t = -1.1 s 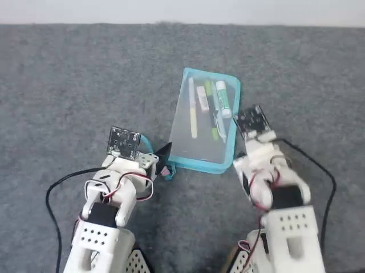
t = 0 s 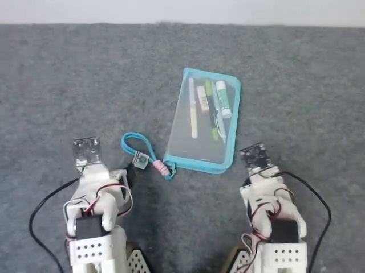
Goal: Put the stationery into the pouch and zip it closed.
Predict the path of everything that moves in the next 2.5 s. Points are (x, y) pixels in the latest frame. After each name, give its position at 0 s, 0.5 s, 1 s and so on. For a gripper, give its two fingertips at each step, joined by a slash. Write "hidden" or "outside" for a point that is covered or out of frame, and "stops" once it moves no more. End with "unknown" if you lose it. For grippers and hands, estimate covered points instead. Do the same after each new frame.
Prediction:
right gripper: (253, 169)/(256, 168) (273, 177)/(276, 177) stops

